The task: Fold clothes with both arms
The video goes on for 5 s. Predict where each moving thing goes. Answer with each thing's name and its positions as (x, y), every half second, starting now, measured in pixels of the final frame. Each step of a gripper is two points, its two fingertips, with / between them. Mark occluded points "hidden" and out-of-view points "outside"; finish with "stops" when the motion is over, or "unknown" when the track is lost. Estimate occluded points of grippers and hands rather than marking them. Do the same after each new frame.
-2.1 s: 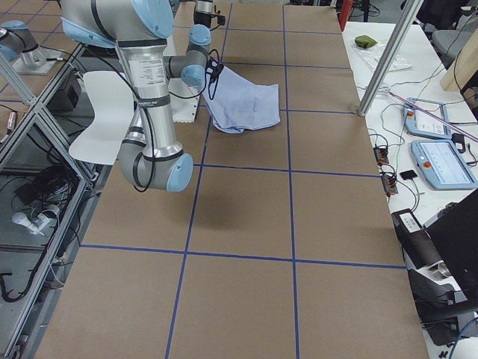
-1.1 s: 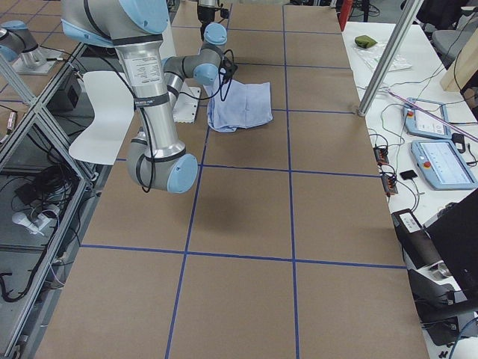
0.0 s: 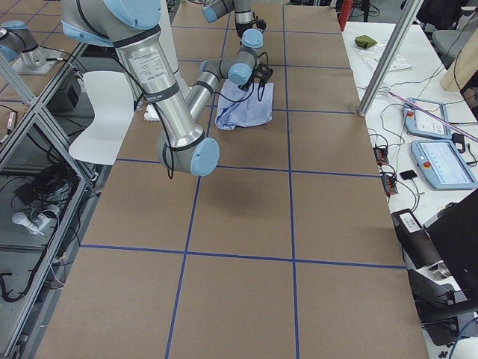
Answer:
robot's left gripper: (247, 64)/(247, 64) (254, 69)/(254, 69) (258, 75)/(258, 75) (261, 79)/(261, 79) (265, 70)/(270, 73) (270, 61)/(276, 65) (271, 58)/(276, 62) (271, 58)/(276, 62) (271, 57)/(277, 62) (283, 41)/(285, 46) (296, 9)/(294, 16)
robot's right gripper: (247, 90)/(246, 91) (255, 94)/(254, 95) (261, 102)/(260, 102) (263, 103)/(262, 104) (270, 98)/(264, 107) (266, 92)/(259, 105) (259, 97)/(257, 110) (271, 105)/(273, 117) (286, 106)/(288, 118) (305, 107)/(308, 120) (315, 137)/(322, 153)

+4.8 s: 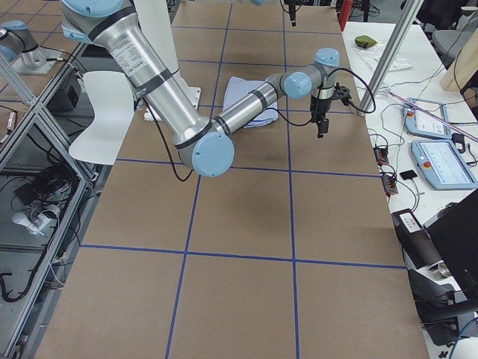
robot's left gripper: (293, 21)/(293, 28) outside/(292, 2) outside/(284, 1) outside/(278, 4) outside/(272, 4) stops
robot's right gripper: (313, 123)/(319, 137) (309, 164)/(318, 183) (287, 203)/(294, 227) (276, 229)/(281, 254) (273, 227)/(271, 251) (267, 230)/(262, 256) (262, 233)/(258, 260) (263, 231)/(258, 257) (260, 230)/(254, 256) stops

